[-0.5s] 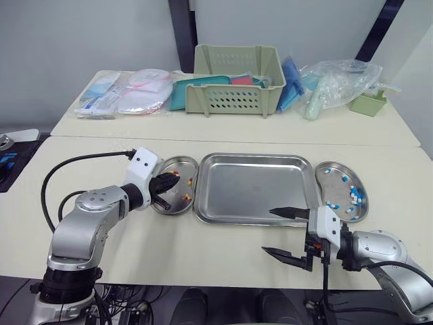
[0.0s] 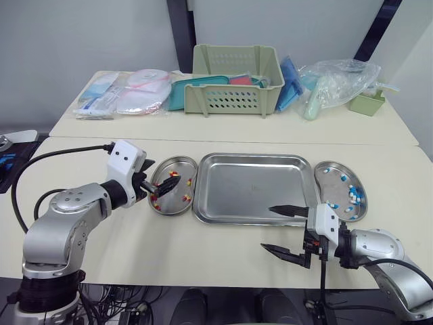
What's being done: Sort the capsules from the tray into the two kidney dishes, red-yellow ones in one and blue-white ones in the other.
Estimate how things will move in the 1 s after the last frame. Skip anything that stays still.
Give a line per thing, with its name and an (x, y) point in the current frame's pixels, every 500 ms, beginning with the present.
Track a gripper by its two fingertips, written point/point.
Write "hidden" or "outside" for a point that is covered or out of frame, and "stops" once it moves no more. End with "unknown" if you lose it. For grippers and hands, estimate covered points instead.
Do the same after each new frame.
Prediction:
left gripper: (155, 161)/(181, 176) (145, 162)/(169, 178) (87, 188)/(114, 204)
right gripper: (268, 209)/(260, 244) (282, 200)/(272, 234) (383, 188)/(368, 217)

